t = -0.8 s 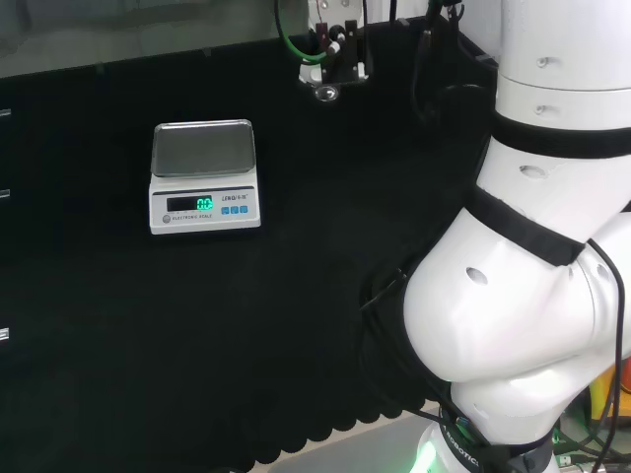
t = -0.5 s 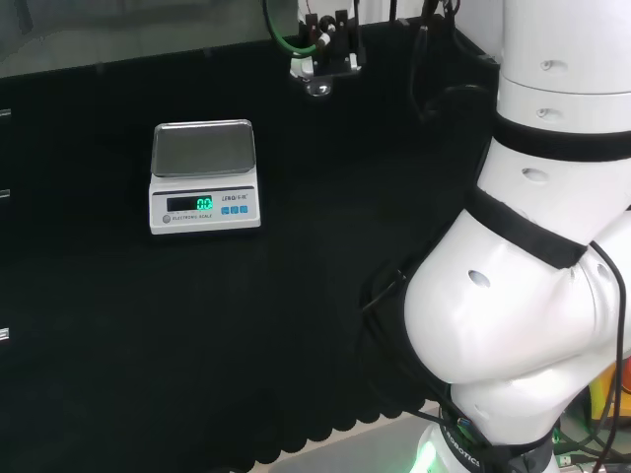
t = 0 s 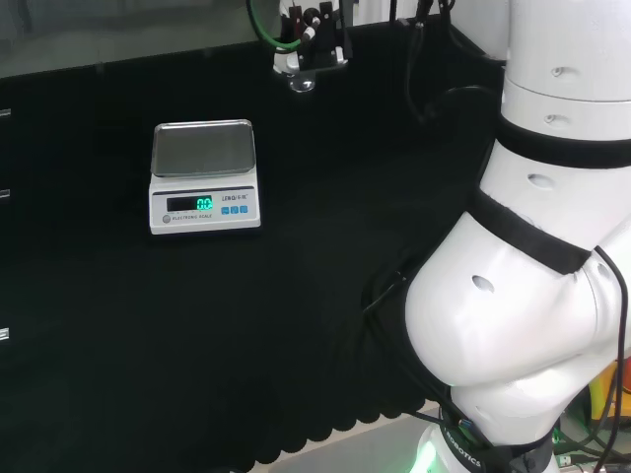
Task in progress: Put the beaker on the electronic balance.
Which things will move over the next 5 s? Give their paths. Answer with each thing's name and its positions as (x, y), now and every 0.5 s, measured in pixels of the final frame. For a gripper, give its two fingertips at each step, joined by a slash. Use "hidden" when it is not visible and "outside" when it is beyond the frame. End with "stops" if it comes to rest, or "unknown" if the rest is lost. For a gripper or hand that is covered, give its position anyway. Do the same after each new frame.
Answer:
clear glass beaker: (303, 68) (283, 79) (263, 82) (243, 86) (224, 102) (207, 118) (200, 130) (197, 132) (200, 133) stops
robot gripper: (285, 73)/(317, 62) (265, 84)/(298, 73) (246, 88)/(278, 76) (227, 92)/(257, 79) (209, 109)/(238, 95) (192, 125)/(221, 110) (184, 137)/(214, 121) (181, 139)/(211, 123) (185, 139)/(214, 124) (189, 139)/(217, 124) (175, 115)/(211, 103)

